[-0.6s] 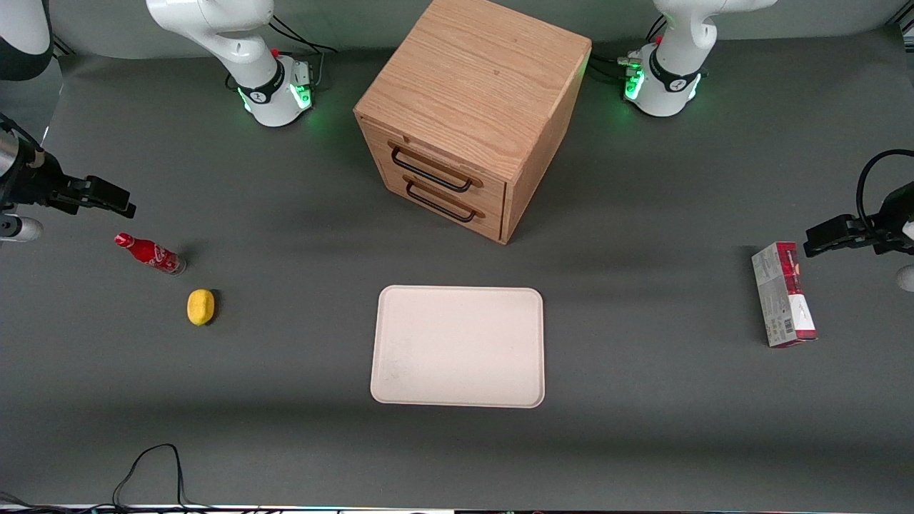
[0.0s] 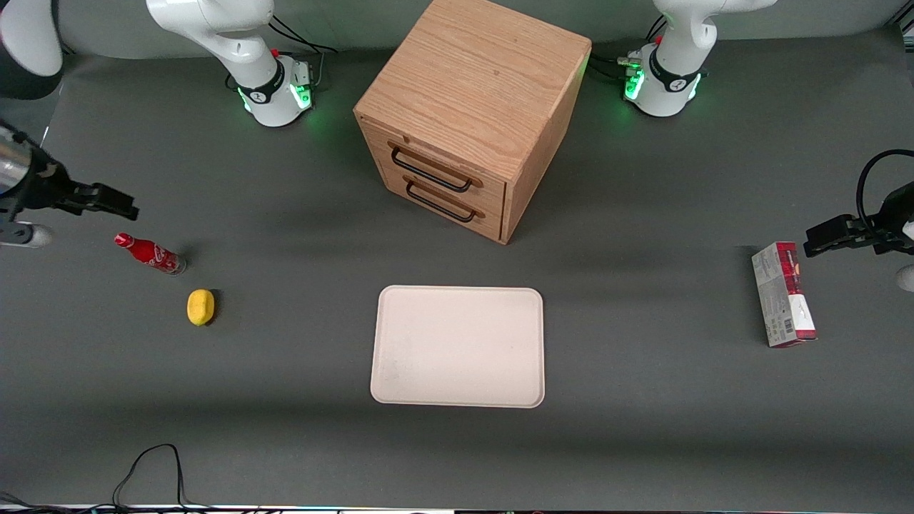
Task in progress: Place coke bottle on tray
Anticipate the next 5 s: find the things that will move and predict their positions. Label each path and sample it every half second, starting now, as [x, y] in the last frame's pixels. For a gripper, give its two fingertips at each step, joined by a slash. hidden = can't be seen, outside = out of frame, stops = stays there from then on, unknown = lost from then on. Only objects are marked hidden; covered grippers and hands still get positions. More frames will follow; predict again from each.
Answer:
red coke bottle: [150, 254] [150, 254] [150, 254] [150, 254] [156, 255] [190, 262] [224, 269] [271, 287] [362, 344] [392, 368] [393, 373]
left gripper: [133, 200]/[137, 216] [137, 209]/[141, 224] [141, 218]/[144, 233] [143, 226]/[146, 240] [145, 228]/[147, 244] [180, 233]/[179, 251] [214, 239]/[211, 259] [266, 258]/[260, 278] [369, 321]/[362, 338] [407, 347]/[400, 363] [403, 349]/[399, 365]

